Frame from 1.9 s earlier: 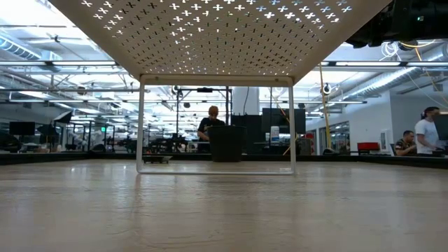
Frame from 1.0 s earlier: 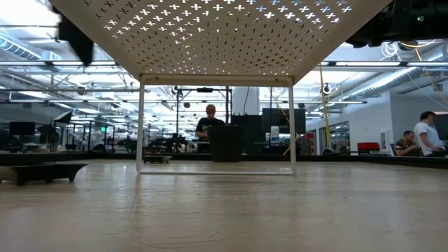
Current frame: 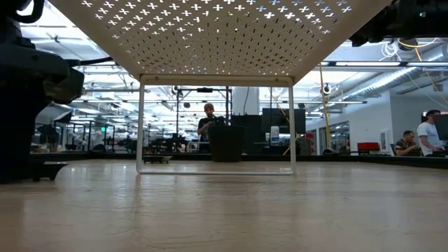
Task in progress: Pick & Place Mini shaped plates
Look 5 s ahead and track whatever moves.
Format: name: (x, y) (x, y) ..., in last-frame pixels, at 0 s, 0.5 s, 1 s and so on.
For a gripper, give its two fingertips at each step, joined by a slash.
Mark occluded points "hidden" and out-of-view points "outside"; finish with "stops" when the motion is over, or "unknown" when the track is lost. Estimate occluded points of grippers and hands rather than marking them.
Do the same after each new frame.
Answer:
black footed mini plate: (20, 172) (17, 158) hidden hidden hidden hidden hidden hidden hidden hidden hidden
robot's left gripper: (8, 179)/(22, 173) (2, 159)/(3, 159) (31, 80)/(31, 80) (142, 10)/(142, 10) (161, 41)/(160, 41) (161, 31)/(160, 30) (170, 26)/(165, 22) (155, 50)/(155, 49) (134, 131)/(139, 130) (134, 149)/(147, 146) (140, 161)/(151, 158)

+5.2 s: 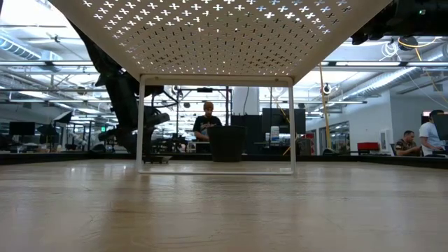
robot's left gripper: (142, 159)/(149, 157) (149, 152)/(149, 152) (168, 63)/(168, 63) (165, 8)/(165, 8) (176, 30)/(176, 30) (168, 21)/(167, 19) (176, 31)/(170, 21) outside (100, 33)/(89, 24) (97, 55)/(87, 47) (97, 50)/(86, 41)
robot's right gripper: (328, 15)/(327, 18) (328, 15)/(327, 18) (328, 15)/(327, 18) (328, 15)/(327, 18) (328, 15)/(327, 17) (328, 15)/(327, 17) (328, 15)/(327, 17) (341, 12)/(339, 15) (353, 17)/(351, 21) (352, 32)/(349, 36) (351, 58)/(348, 60)

